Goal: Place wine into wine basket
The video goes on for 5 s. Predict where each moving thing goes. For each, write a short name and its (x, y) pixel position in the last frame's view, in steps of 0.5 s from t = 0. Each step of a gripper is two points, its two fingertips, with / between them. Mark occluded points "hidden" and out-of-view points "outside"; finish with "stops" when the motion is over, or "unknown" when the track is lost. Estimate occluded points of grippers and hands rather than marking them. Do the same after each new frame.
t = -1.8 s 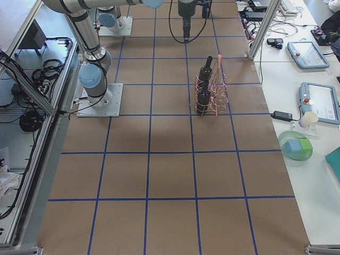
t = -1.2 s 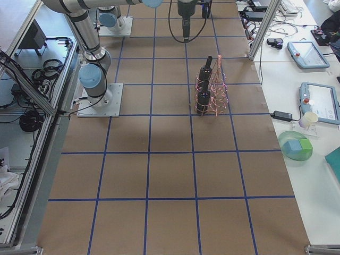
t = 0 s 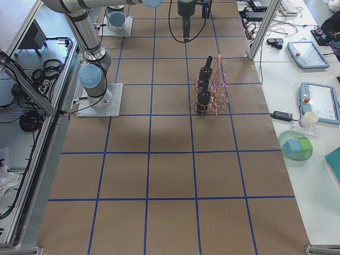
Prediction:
robot's left gripper: outside outside outside outside outside outside outside outside outside outside (193, 11)/(194, 14)

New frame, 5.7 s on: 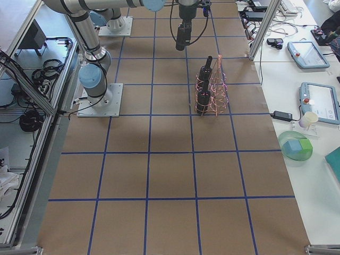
dark wine bottle: (182, 36) (181, 40) (181, 43) stops
robot's left gripper: (189, 19)/(189, 22) (189, 25)/(190, 27) (187, 27)/(188, 29) (186, 27)/(187, 30) (185, 24)/(187, 30) (190, 13)/(192, 20) outside/(191, 0) outside outside stops
robot's right gripper: (188, 34)/(188, 45) (188, 36)/(188, 47) (187, 36)/(187, 48) (187, 37)/(187, 48) (186, 37)/(187, 48) (187, 37)/(188, 48) (190, 30)/(191, 40) (191, 23)/(191, 32) (186, 18)/(186, 27) (183, 20)/(183, 28) (182, 23)/(182, 30)

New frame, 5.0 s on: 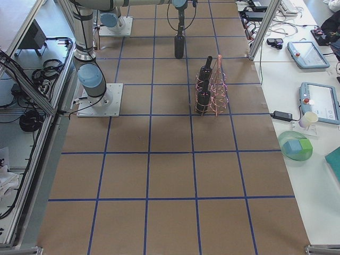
dark wine bottle: (180, 44) (180, 43) (180, 43) (180, 42) (182, 43) (184, 49) (186, 55) (191, 60) (198, 66) (204, 71) (207, 75)
robot's right gripper: (182, 23)/(182, 30) (181, 25)/(181, 31) (180, 27)/(180, 29) (182, 25)/(182, 28) (183, 20)/(183, 24) (185, 24)/(186, 27) (186, 32)/(187, 35) (192, 39)/(194, 44) (199, 45)/(201, 50) (205, 51)/(207, 55) (209, 55)/(211, 59)

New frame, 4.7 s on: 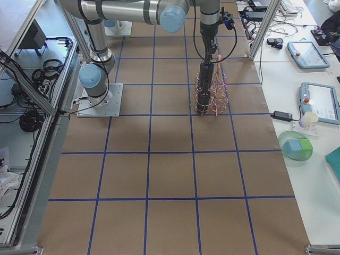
dark wine bottle: (206, 73) (208, 76) (208, 79) (207, 81) (207, 83) (206, 85) (205, 85) stops
robot's right gripper: (207, 53)/(209, 57) (209, 56)/(211, 60) (210, 58)/(211, 63) (210, 62)/(212, 66) (211, 65)/(213, 70) (211, 66)/(212, 70) (208, 67)/(210, 71) (208, 67)/(210, 72) (203, 56)/(208, 68) (188, 35)/(189, 47) (180, 22)/(178, 35)

